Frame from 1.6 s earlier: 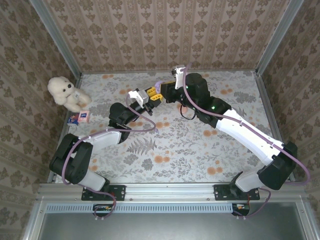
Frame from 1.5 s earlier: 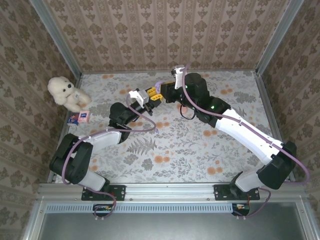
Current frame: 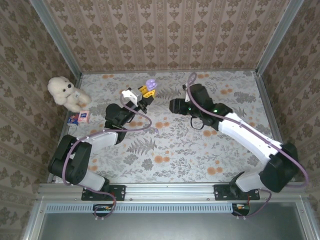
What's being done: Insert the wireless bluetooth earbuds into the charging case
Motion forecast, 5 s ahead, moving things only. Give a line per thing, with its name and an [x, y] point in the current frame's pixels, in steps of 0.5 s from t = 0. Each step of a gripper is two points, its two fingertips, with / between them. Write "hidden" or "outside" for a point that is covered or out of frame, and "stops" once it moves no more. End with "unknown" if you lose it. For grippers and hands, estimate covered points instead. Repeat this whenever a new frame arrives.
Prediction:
purple charging case: [151, 85] [143, 83] [136, 82] [135, 82] [135, 82] [135, 82] [135, 82] [135, 82] [136, 82] [149, 86] [163, 89]
robot's left gripper: [151, 88]/[154, 90] [139, 85]/[141, 87] [136, 85]/[139, 87] [136, 85]/[138, 87] [136, 85]/[138, 86] [136, 85]/[138, 86] [136, 85]/[138, 86] [136, 85]/[138, 86] [137, 85]/[139, 87] [150, 90]/[152, 92] [165, 92]/[167, 95]
robot's right gripper: [171, 104]/[182, 104] [160, 130]/[168, 128] [155, 130]/[162, 127] [154, 132]/[160, 129] [155, 132]/[160, 129] [155, 131]/[160, 128] [156, 131]/[158, 129] [159, 130]/[161, 129] [165, 117]/[166, 116] [169, 87]/[172, 86] [166, 79]/[168, 78]

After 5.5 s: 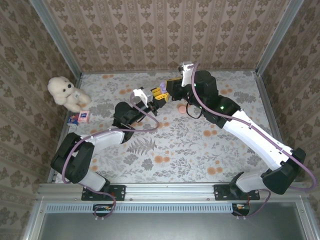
robot's right gripper: [167, 82]/[170, 81] [164, 85]/[166, 84] [163, 85]/[166, 85] [162, 88]/[164, 87] [163, 88]/[165, 88] [163, 84]/[165, 83] [164, 83]/[166, 83] [164, 84]/[166, 83] stops

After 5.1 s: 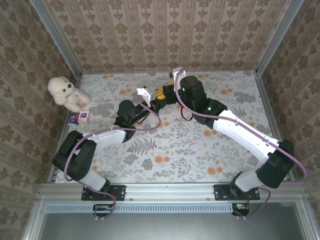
robot's left gripper: [167, 92]/[169, 94] [167, 92]/[169, 95] [167, 93]/[169, 95] [168, 102]/[170, 104] [168, 103]/[170, 105] [169, 104]/[171, 106] stops
robot's right gripper: [164, 86]/[166, 86] [163, 87]/[168, 85] [163, 86]/[169, 85] [166, 96]/[171, 95] [168, 96]/[174, 96] [170, 96]/[175, 95] [168, 102]/[173, 100] [167, 101]/[172, 100] [168, 101]/[170, 100] [167, 102]/[170, 101] [165, 103]/[169, 102]

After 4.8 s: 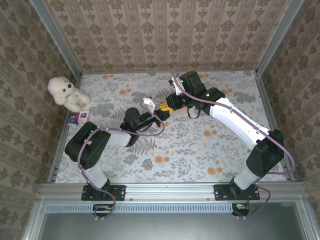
robot's right gripper: [167, 102]/[170, 101] [164, 105]/[169, 103] [165, 104]/[168, 103] [167, 103]/[169, 102] [171, 95]/[173, 94] [170, 94]/[172, 94] [170, 96]/[172, 96] stops

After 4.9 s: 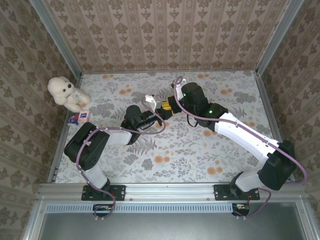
purple charging case: hidden hidden hidden [174, 101] [175, 101] [176, 104] [173, 104] [170, 109] hidden [167, 116] [167, 116]
robot's left gripper: [174, 105]/[175, 107] [174, 106]/[175, 108] [174, 106]/[175, 108] [174, 104]/[176, 106] [174, 104]/[176, 106] [176, 106]/[177, 108] [172, 104]/[173, 106] [168, 116]/[170, 116] [162, 119]/[172, 116] [135, 108]/[149, 105] [94, 105]/[113, 104]
robot's right gripper: [170, 98]/[173, 97] [171, 100]/[173, 99] [168, 100]/[174, 98] [171, 89]/[181, 87] [174, 89]/[181, 89] [176, 97]/[182, 97] [190, 100]/[198, 101] [193, 108]/[201, 110] [192, 107]/[201, 109] [198, 102]/[217, 107] [225, 107]/[243, 112]

